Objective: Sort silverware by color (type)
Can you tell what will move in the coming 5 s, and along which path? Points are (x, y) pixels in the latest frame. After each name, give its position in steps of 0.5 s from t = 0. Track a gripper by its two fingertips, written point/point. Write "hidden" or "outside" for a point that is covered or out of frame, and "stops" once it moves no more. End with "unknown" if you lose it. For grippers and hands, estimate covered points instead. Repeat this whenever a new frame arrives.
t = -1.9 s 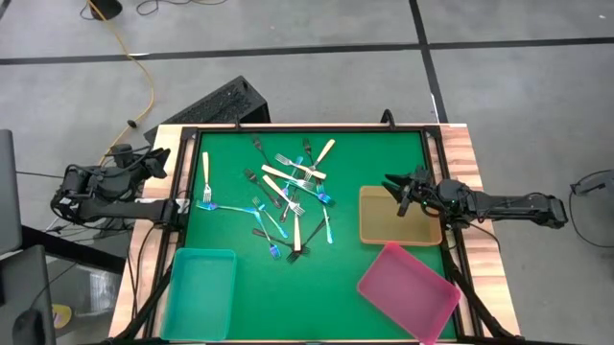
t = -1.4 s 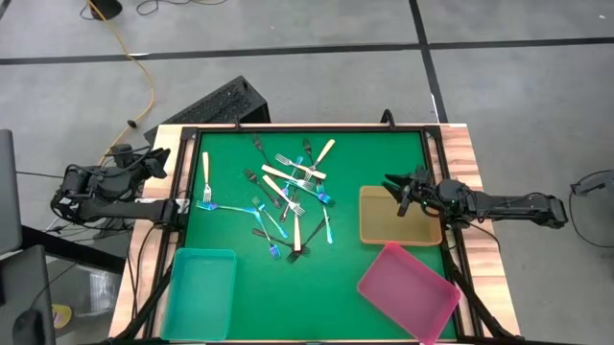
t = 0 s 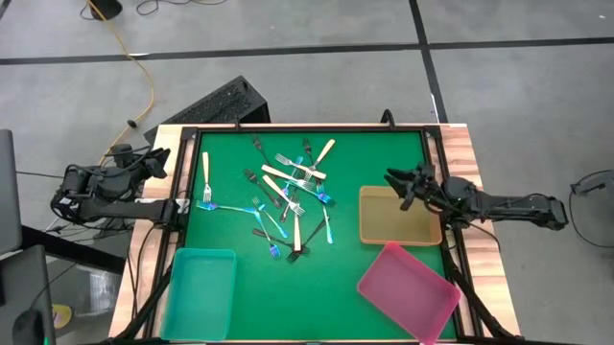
robot's right gripper: (385, 175)/(387, 169) (390, 165)/(393, 160) (400, 149)/(404, 142) (377, 152)/(382, 145) (360, 163)/(363, 155) (351, 167)/(355, 160) (346, 170)/(350, 162) stops

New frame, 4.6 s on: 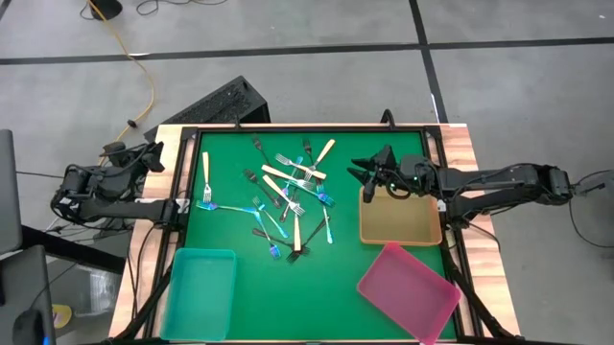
iridescent fork: (310, 192) (310, 192) (310, 192) (310, 192) (310, 192) (310, 192) (309, 191) (308, 191) (311, 189) (312, 181) (314, 174)
cream-handled fork: (288, 177) (288, 177) (288, 177) (288, 177) (288, 177) (288, 177) (292, 177) (298, 177) (303, 174) (310, 185) (317, 195)
cream-handled fork: (284, 196) (284, 196) (284, 196) (284, 196) (284, 196) (284, 196) (284, 196) (284, 196) (285, 186) (284, 181) (284, 177)
iridescent fork: (292, 177) (292, 177) (292, 177) (292, 177) (292, 177) (292, 177) (292, 177) (292, 177) (295, 172) (298, 170) (301, 167)
robot's left gripper: (155, 142)/(162, 142) (155, 142)/(162, 142) (167, 146)/(173, 149) stops
robot's right gripper: (346, 169)/(350, 161) (346, 170)/(350, 162) (337, 175)/(341, 165) (315, 184)/(321, 170) (311, 198)/(316, 184) (310, 197)/(315, 183) (309, 201)/(314, 188) (311, 197)/(314, 192) (312, 193)/(313, 192) (311, 186)/(312, 185) (317, 177)/(318, 176)

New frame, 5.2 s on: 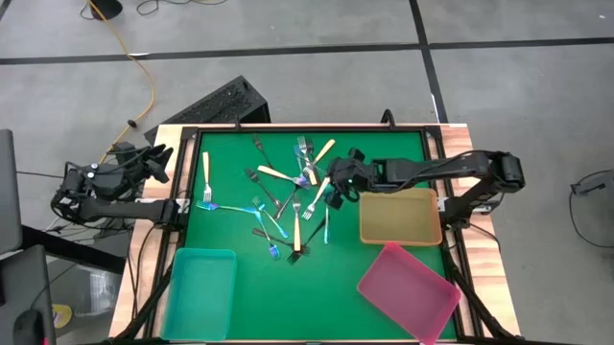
iridescent fork: (319, 172) (354, 183) (387, 195) (398, 201) (394, 208) (393, 214) (394, 216) stops
robot's right gripper: (326, 177)/(327, 176) (366, 190)/(367, 189) (394, 196)/(395, 195) (404, 202)/(405, 200) (400, 214)/(401, 213) (399, 221)/(400, 220) (399, 218)/(400, 216) (397, 216)/(399, 212) (383, 211)/(385, 207) (353, 204)/(355, 199) (328, 221)/(329, 215)

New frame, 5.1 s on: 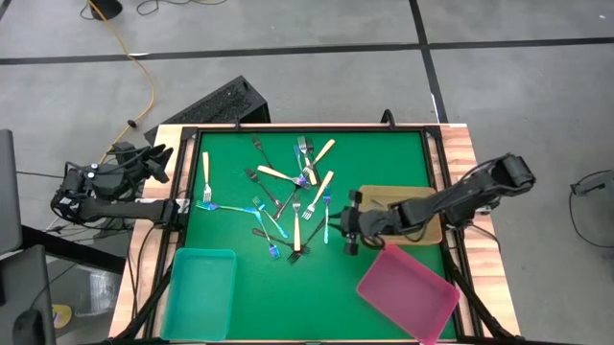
black fork: (307, 241) (307, 241) (307, 241) (307, 241) (307, 241) (306, 242) (303, 238) (300, 233) stops
black fork: (281, 241) (281, 241) (281, 241) (281, 241) (279, 241) (278, 241) (274, 235) (271, 231) stops
iridescent fork: (267, 235) (267, 235) (267, 235) (267, 235) (266, 235) (266, 235) (261, 232) (256, 230) stops
robot's right gripper: (326, 224)/(327, 218) (310, 237)/(310, 226) (311, 235)/(309, 225) (314, 235)/(310, 226) (313, 238)/(309, 228) (314, 234)/(313, 230) (312, 232)/(312, 231) (305, 230)/(305, 229) (304, 232)/(303, 226) (301, 236)/(298, 225) (301, 232)/(298, 222)

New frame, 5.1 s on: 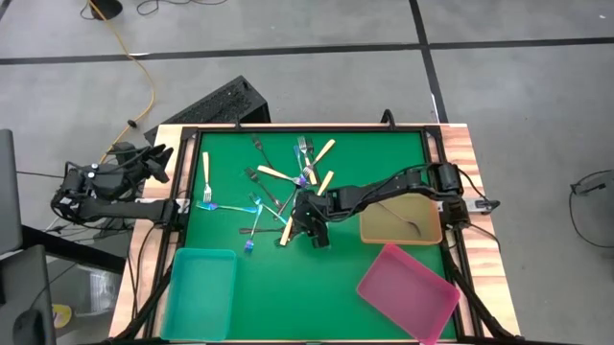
robot's right gripper: (300, 232)/(298, 222) (299, 230)/(297, 220) (300, 229)/(298, 219) (299, 230)/(298, 220) (298, 233)/(296, 224) (292, 235)/(290, 225) (301, 245)/(297, 236) (304, 241)/(301, 232) (303, 235)/(302, 233) (302, 233)/(302, 232) (298, 225)/(298, 224)

